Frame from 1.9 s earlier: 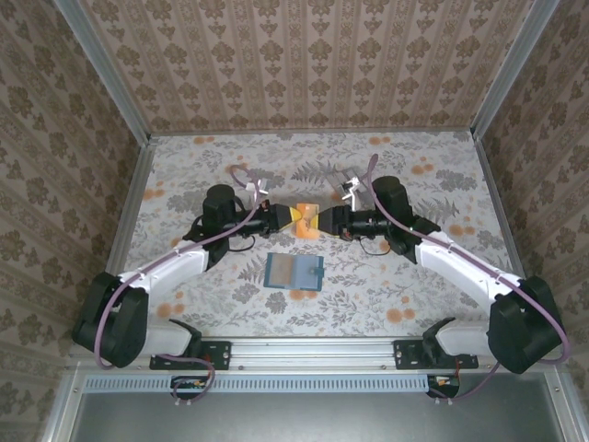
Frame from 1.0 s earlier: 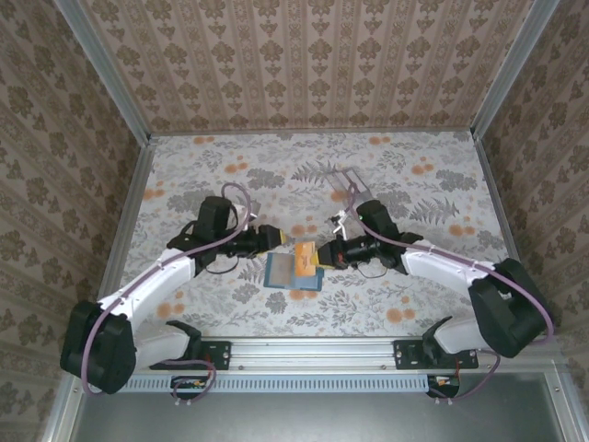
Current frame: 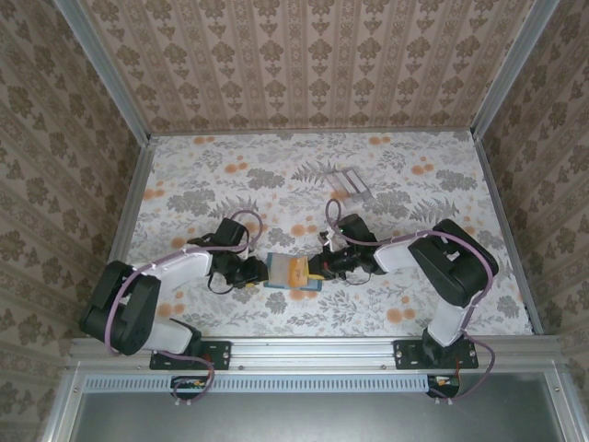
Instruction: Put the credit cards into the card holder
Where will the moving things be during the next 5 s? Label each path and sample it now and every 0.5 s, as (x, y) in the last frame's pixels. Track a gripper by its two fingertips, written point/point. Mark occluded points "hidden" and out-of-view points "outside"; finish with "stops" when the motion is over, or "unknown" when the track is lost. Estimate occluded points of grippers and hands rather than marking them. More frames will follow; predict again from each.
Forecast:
orange credit card: (298, 272) (295, 270) (293, 269) (287, 270) (284, 270) stops
robot's right gripper: (305, 273)/(305, 274) (302, 271)/(302, 271) (301, 271)/(301, 271) (292, 273)/(292, 274) (280, 272)/(283, 274) (286, 273)/(295, 276) (288, 276)/(292, 276) (282, 276)/(286, 277) (295, 264)/(304, 264) (310, 269)/(326, 266) (319, 266)/(328, 264)

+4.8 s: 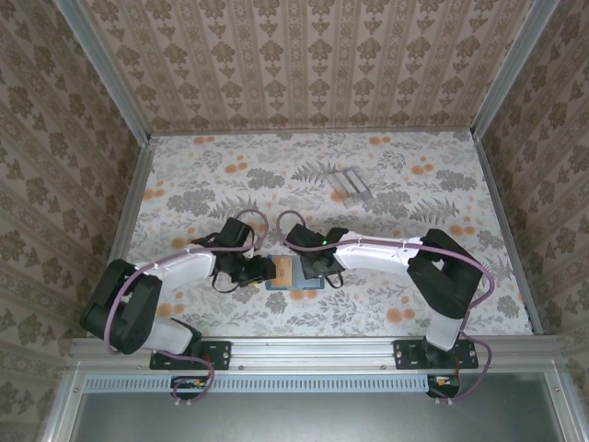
orange credit card: (282, 271) (280, 270) (281, 267) hidden hidden (315, 266) (318, 269) (323, 268) (325, 268) hidden hidden
teal card holder: (295, 272) (293, 272) (294, 270) (301, 270) (312, 271) (318, 272) (317, 270) (320, 268) stops
robot's left gripper: (260, 280)/(273, 276) (260, 280)/(273, 276) (265, 276)/(276, 273) (282, 262)/(292, 261) (294, 262)/(306, 261) (302, 261)/(310, 261) (300, 261)/(308, 262) (299, 263)/(310, 264) (310, 254)/(322, 255) (317, 258)/(328, 259) (320, 260)/(330, 260)
robot's right gripper: (312, 268)/(327, 265) (324, 263)/(328, 262) (323, 272)/(324, 272) (312, 270)/(313, 270) (323, 267)/(332, 267) (327, 270)/(342, 269) (327, 270)/(344, 268) (338, 257)/(349, 256) (355, 258)/(360, 258) (354, 258)/(361, 259) (338, 254)/(349, 256)

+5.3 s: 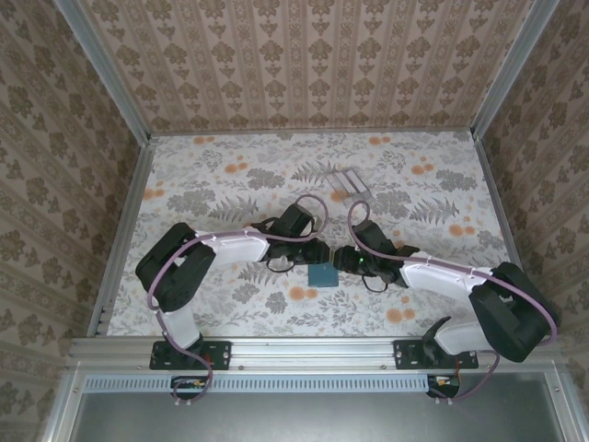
robot's left gripper: (319, 258)/(327, 258) (318, 258)/(326, 257) (318, 258)/(325, 258) (308, 262)/(315, 261) (306, 271)/(312, 270) (306, 271)/(312, 270) (307, 270)/(313, 269) (306, 269)/(312, 268) (306, 269)/(312, 268) (301, 268)/(306, 266) (278, 249)/(287, 246)
robot's right gripper: (337, 259)/(347, 262) (340, 257)/(347, 259) (343, 257)/(344, 258) (333, 258)/(334, 258) (327, 263)/(327, 263) (325, 261)/(326, 261) (324, 260)/(325, 260) (321, 259)/(322, 259) (320, 261)/(320, 261) (317, 265)/(317, 265) (306, 267)/(314, 261)

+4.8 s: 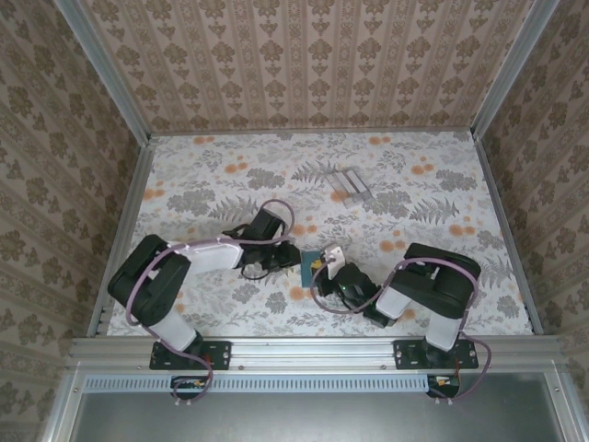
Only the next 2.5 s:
robot's left gripper: (293, 263)/(299, 261) (245, 227)/(265, 224) (209, 220)/(244, 226) (189, 221)/(222, 227) (177, 213)/(209, 214) (178, 207)/(210, 208)
robot's right gripper: (313, 266)/(315, 265) (298, 244)/(320, 232) (355, 218)/(391, 206) (396, 224)/(431, 221) (391, 214)/(423, 211) (392, 203)/(423, 202)

